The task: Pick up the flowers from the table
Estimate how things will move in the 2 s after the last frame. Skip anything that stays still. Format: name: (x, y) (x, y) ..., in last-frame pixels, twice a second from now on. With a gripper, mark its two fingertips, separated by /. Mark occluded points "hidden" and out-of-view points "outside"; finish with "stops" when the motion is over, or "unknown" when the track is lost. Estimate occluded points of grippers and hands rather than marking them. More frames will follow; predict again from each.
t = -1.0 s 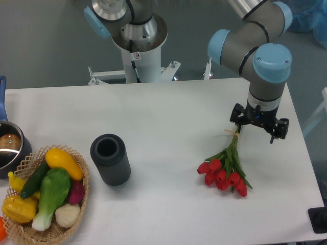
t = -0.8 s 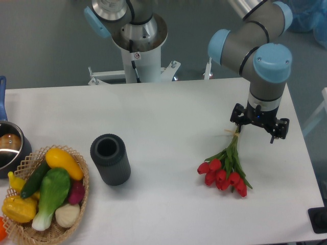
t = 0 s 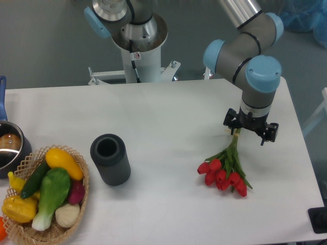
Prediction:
bouquet of red tulips: (226, 166) (226, 166) (224, 166) (225, 166) (235, 165)
gripper: (260, 142)/(233, 132) (249, 151)/(223, 142) (239, 158)/(214, 148) (223, 157)/(223, 157) (239, 151)/(239, 151)

